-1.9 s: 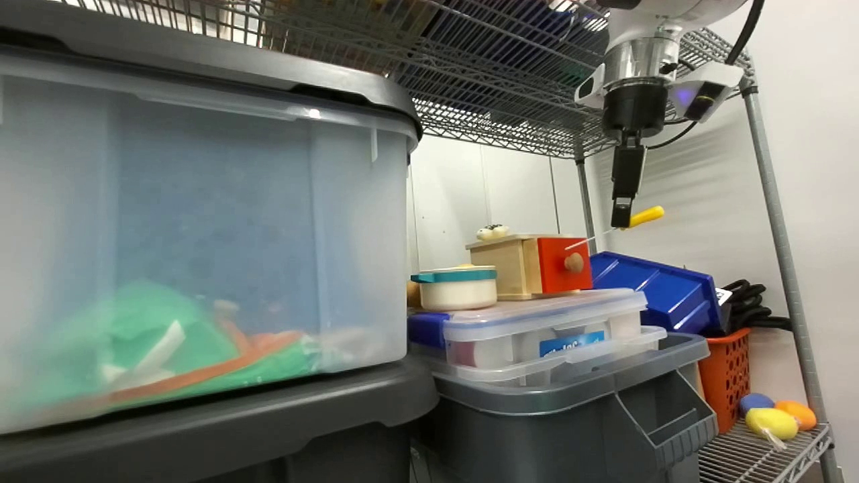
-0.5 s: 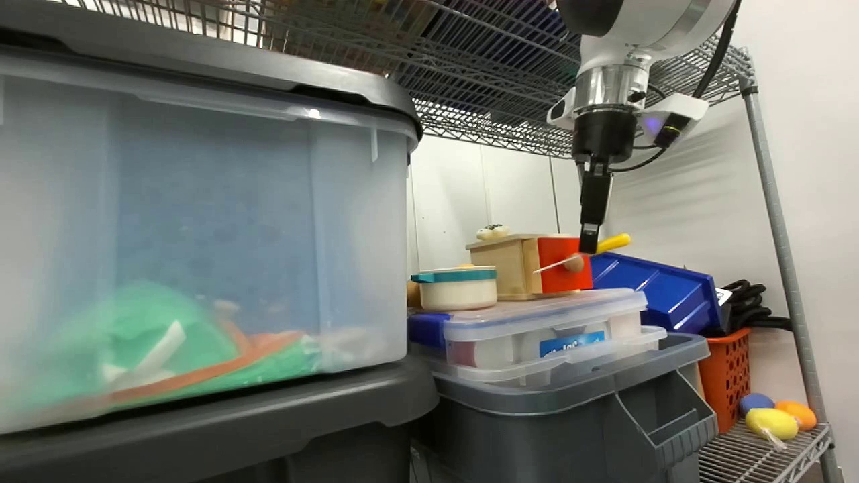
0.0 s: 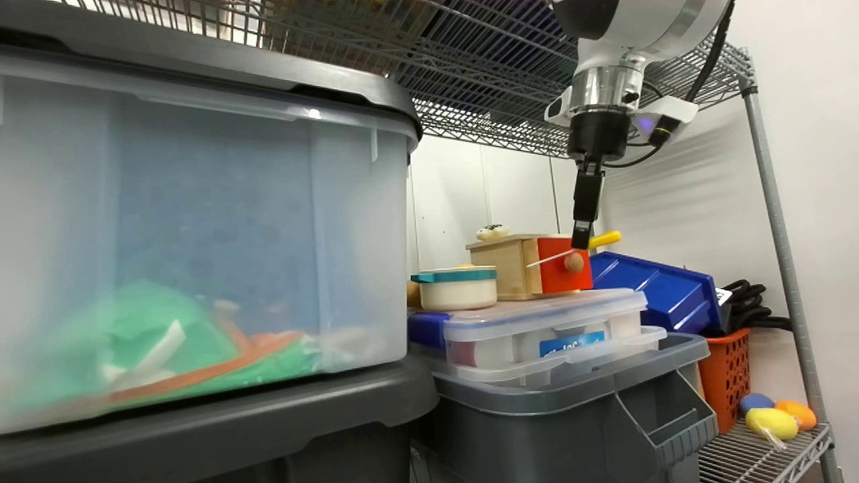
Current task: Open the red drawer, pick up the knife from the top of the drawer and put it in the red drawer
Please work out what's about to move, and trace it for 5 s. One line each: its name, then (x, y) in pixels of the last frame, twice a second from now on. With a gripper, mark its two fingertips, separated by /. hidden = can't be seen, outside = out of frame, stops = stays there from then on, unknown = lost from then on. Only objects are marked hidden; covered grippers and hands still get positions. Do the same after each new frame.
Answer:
knife with yellow handle: (578, 248) (579, 244) (580, 240) (571, 241) (565, 236) (567, 229) (573, 225) (583, 225) (596, 229) (599, 225) (601, 224)
gripper: (578, 247)/(578, 248) (578, 241)/(578, 241) (580, 238)/(579, 238) (571, 239)/(569, 240) (564, 238)/(562, 238) (563, 222)/(561, 222) (572, 221)/(570, 221) (585, 222)/(584, 223) (596, 226)/(595, 227) (599, 222)/(599, 223) (602, 222)/(601, 223)

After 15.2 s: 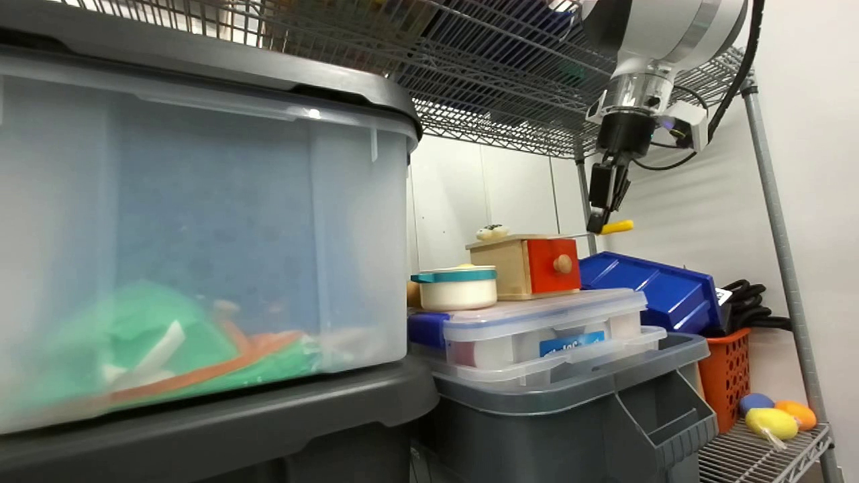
knife with yellow handle: (595, 232) (591, 237) (589, 236) (588, 235) (587, 232) (587, 232) (585, 231) (580, 233) stops
gripper: (596, 233)/(593, 232) (593, 237)/(590, 236) (590, 237)/(587, 236) (589, 235)/(586, 234) (588, 232)/(585, 231) (588, 232)/(585, 231) (587, 230)/(584, 229) (582, 233)/(579, 232) (578, 233)/(574, 232) (580, 231)/(574, 230) (587, 227)/(572, 221)

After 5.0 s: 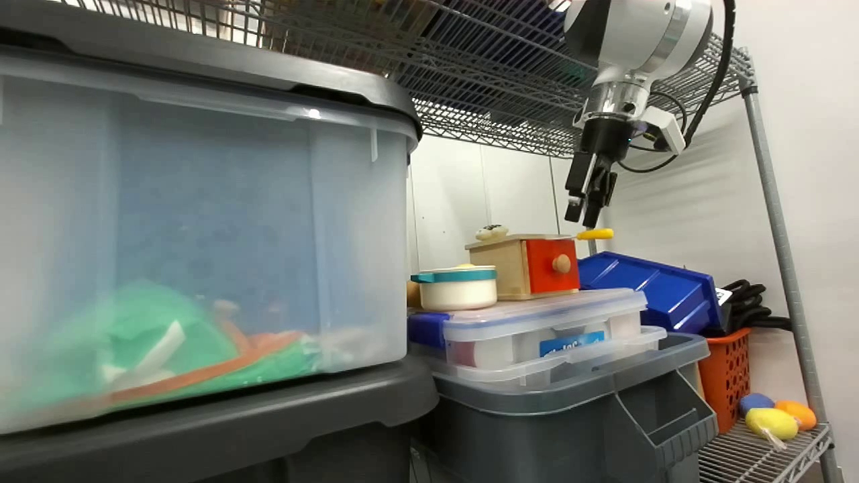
gripper: (587, 227)/(572, 221) (588, 224)/(571, 217) (587, 225)/(568, 215) (587, 223)/(567, 211) (587, 220)/(567, 207) (592, 218)/(573, 203) (599, 231)/(579, 215) (602, 230)/(583, 214) (611, 219)/(592, 198) (624, 208)/(607, 185) (643, 197)/(622, 175)

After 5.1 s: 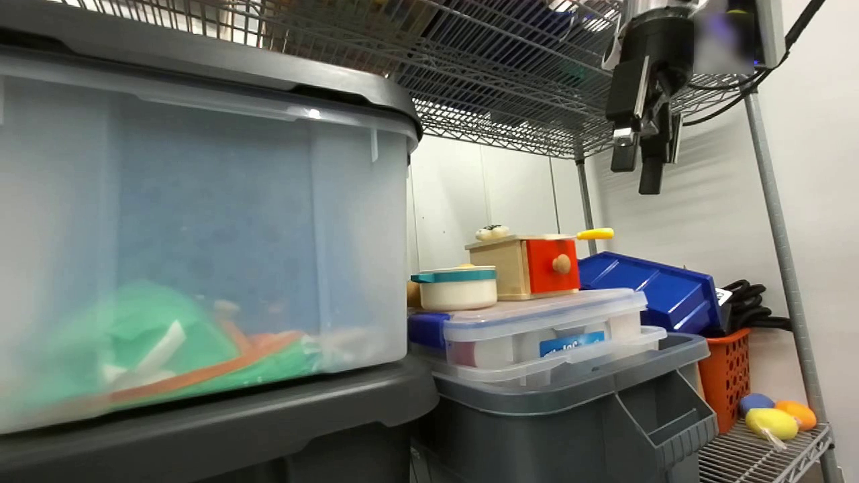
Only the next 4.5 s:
gripper: (647, 193)/(623, 172) (666, 198)/(631, 182) (683, 227)/(642, 214) (706, 252)/(663, 244) (733, 278)/(690, 276) (706, 286)/(661, 296) stops

